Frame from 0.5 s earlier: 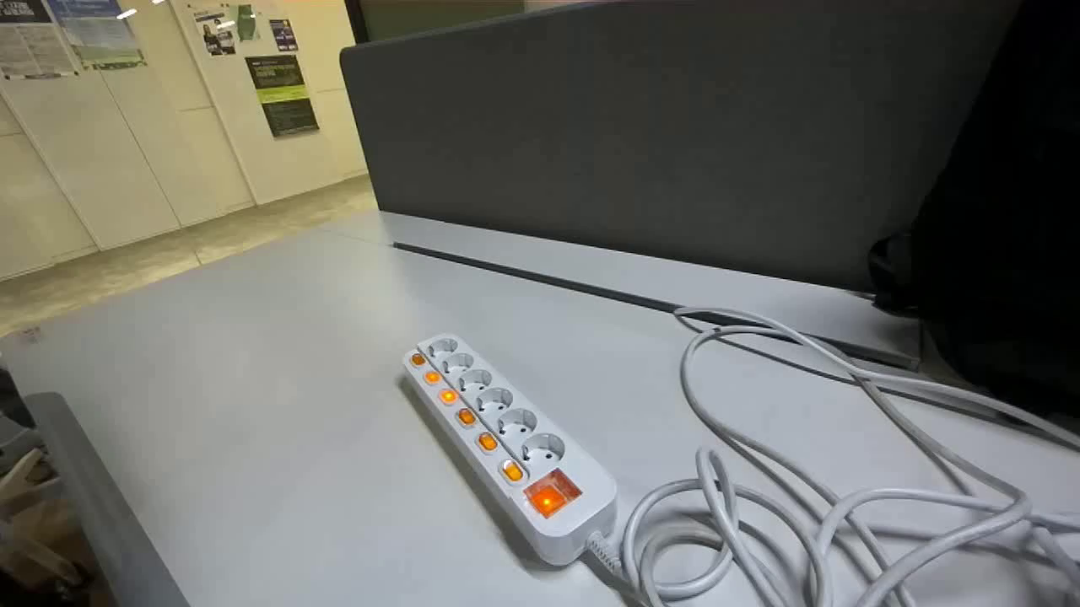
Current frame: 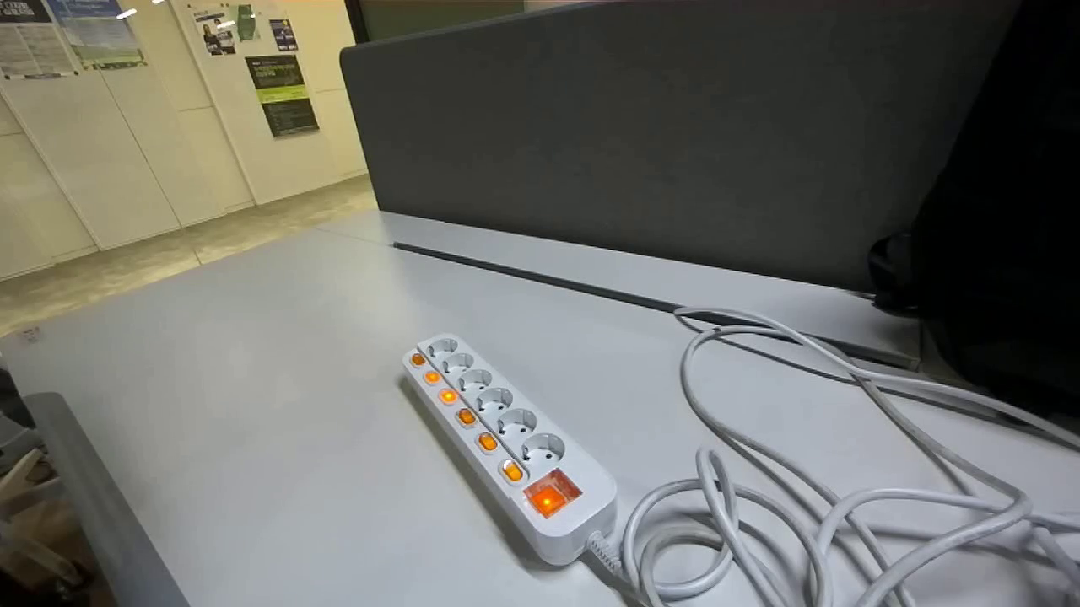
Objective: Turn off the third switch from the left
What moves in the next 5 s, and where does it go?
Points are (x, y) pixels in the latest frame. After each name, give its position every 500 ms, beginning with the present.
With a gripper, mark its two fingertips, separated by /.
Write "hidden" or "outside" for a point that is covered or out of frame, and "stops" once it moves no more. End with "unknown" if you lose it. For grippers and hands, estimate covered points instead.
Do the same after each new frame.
black robot gripper: outside outside (367, 73)/(418, 26) (389, 180)/(435, 169) (390, 242)/(426, 246) (405, 298)/(418, 303) (410, 312)/(417, 315) (422, 327)/(427, 330) (428, 348)/(433, 352) (425, 380)/(430, 385) (425, 399)/(430, 404)

